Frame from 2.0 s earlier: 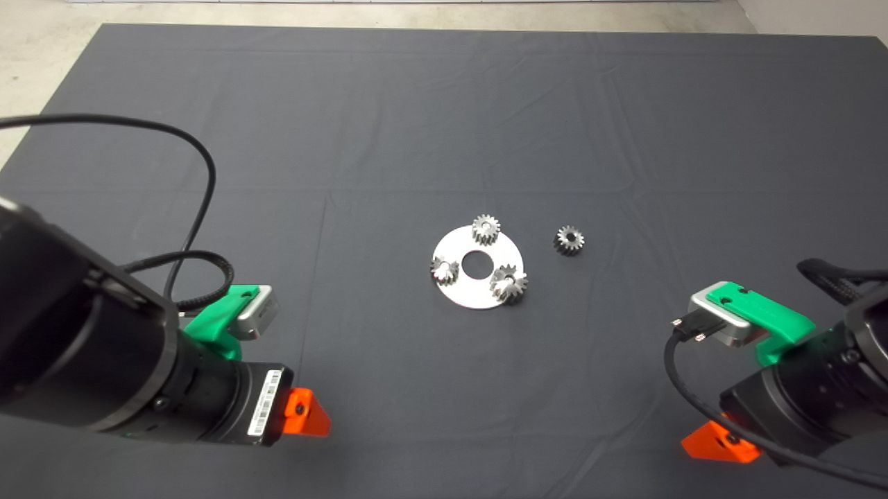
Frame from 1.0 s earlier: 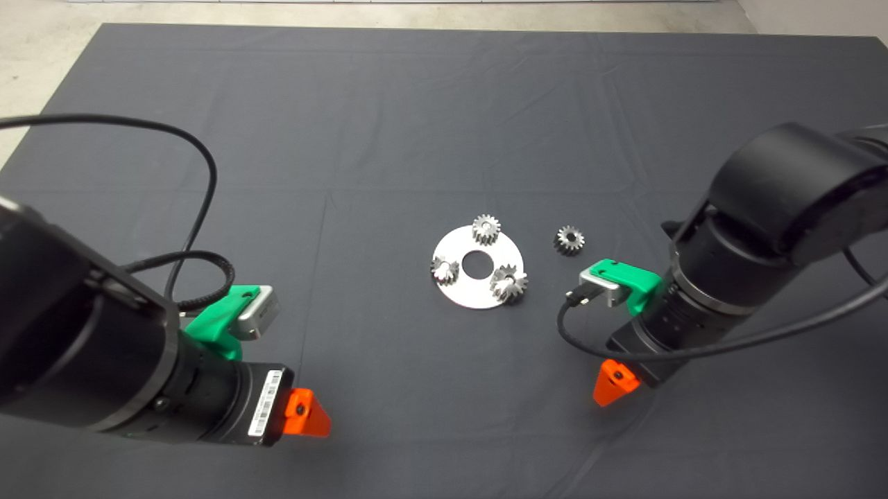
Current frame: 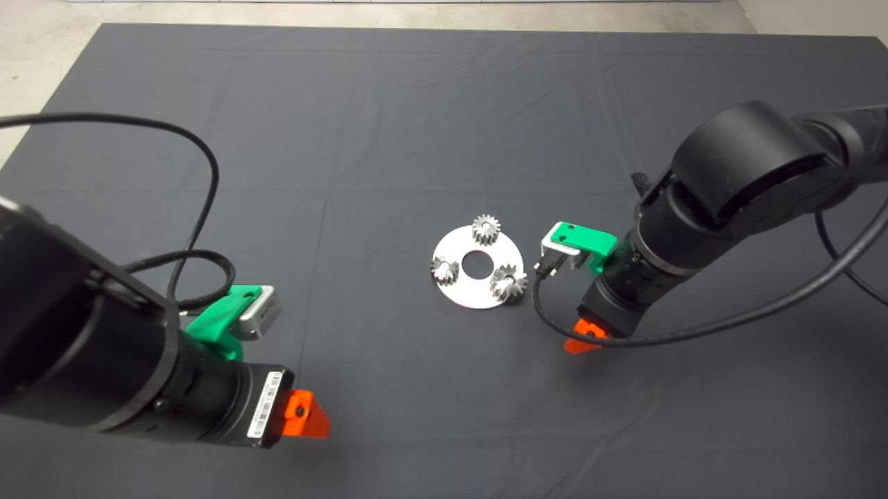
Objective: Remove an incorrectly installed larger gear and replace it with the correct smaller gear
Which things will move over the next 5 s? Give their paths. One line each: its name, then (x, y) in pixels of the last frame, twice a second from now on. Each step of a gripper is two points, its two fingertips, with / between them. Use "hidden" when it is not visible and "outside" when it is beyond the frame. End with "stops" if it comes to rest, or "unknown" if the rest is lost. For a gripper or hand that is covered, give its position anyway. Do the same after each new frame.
robot's right gripper: (576, 348)/(610, 296) (560, 339)/(590, 284) (544, 336)/(574, 283) (525, 319)/(555, 270) (506, 315)/(536, 267) (503, 316)/(532, 269) (503, 312)/(533, 266) (498, 309)/(528, 265) (495, 305)/(522, 265) stops

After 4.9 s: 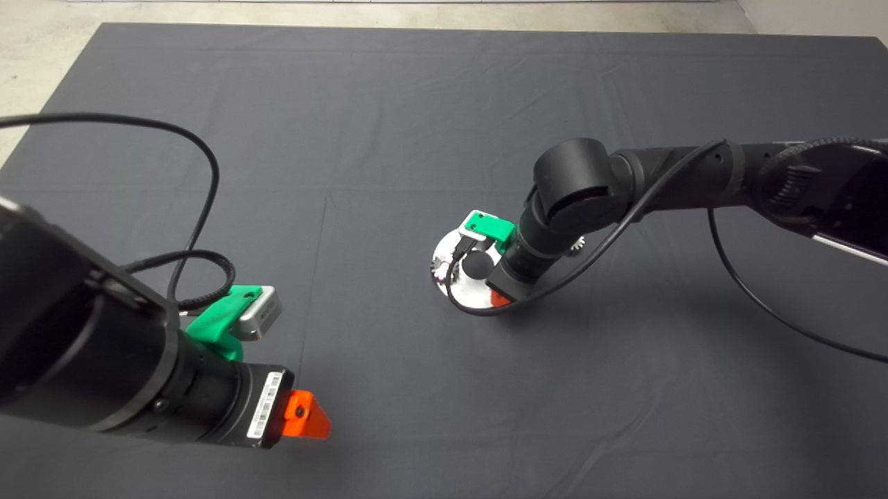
large steel gear: hidden hidden hidden hidden hidden hidden hidden hidden hidden (536, 237) (562, 254)
robot's right gripper: (497, 301)/(519, 269) (497, 301)/(517, 271) (497, 301)/(517, 271) (499, 301)/(517, 275) (501, 299)/(517, 275) (501, 298)/(517, 275) (501, 297)/(516, 275) (501, 296)/(516, 274) (506, 269)/(522, 248) (509, 245)/(526, 223) (567, 268)/(584, 245)

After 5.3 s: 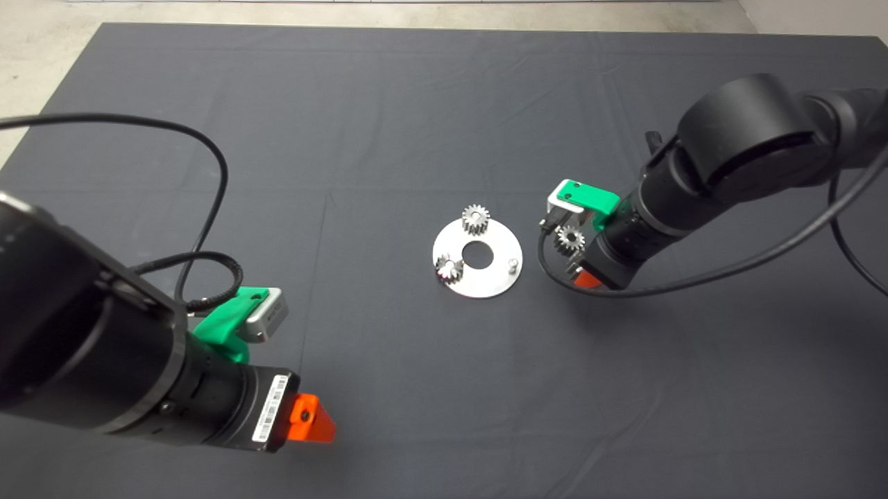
large steel gear: (588, 270) (612, 289) (620, 305) (623, 307) (623, 300) stops
robot's right gripper: (586, 285)/(603, 262) (611, 306)/(628, 283) (615, 329)/(631, 306) (616, 327)/(632, 305) (616, 312)/(632, 291) (616, 308)/(632, 287) (616, 307)/(632, 286) (614, 308)/(634, 283) (613, 305)/(635, 275) (609, 292)/(635, 261) (593, 274)/(620, 248)

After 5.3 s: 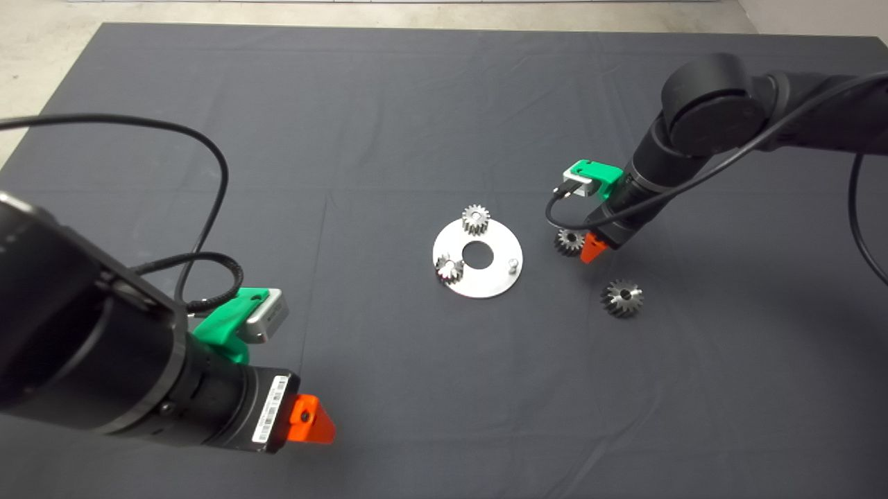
robot's right gripper: (590, 262)/(619, 237) (590, 268)/(621, 248) (583, 270)/(616, 251) (578, 268)/(610, 248) (580, 252)/(611, 230) (576, 255)/(606, 233) (568, 263)/(597, 241) (558, 261)/(587, 240) (560, 260)/(589, 240) stops

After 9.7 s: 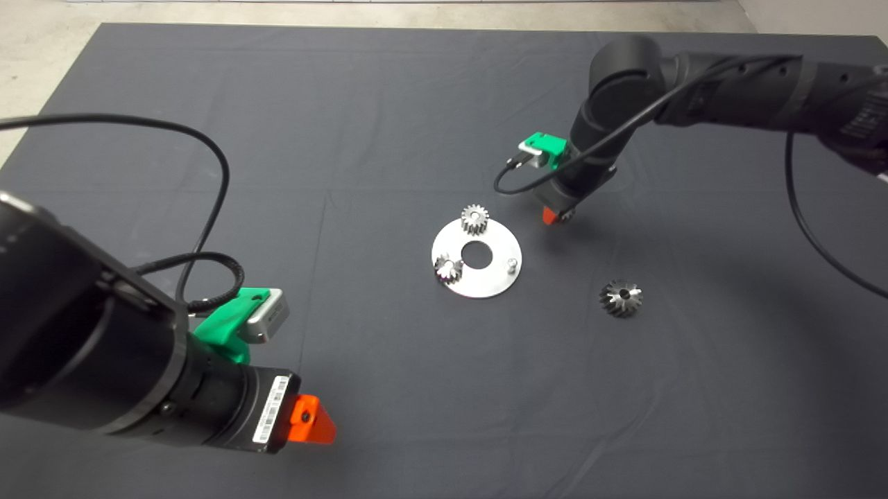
small steel gear: (561, 211) (543, 202) (534, 206) (522, 218) (510, 231) (506, 233) (506, 231) (511, 238) (515, 251) (515, 257) (515, 259)
robot's right gripper: (551, 223)/(567, 211) (535, 205)/(552, 192) (524, 211)/(541, 199) (507, 224)/(524, 212) (499, 238)/(515, 224) (497, 249)/(511, 232) (498, 239)/(509, 220) (512, 245)/(521, 226) (516, 259)/(524, 240) (515, 269)/(524, 251) (515, 270)/(524, 251)

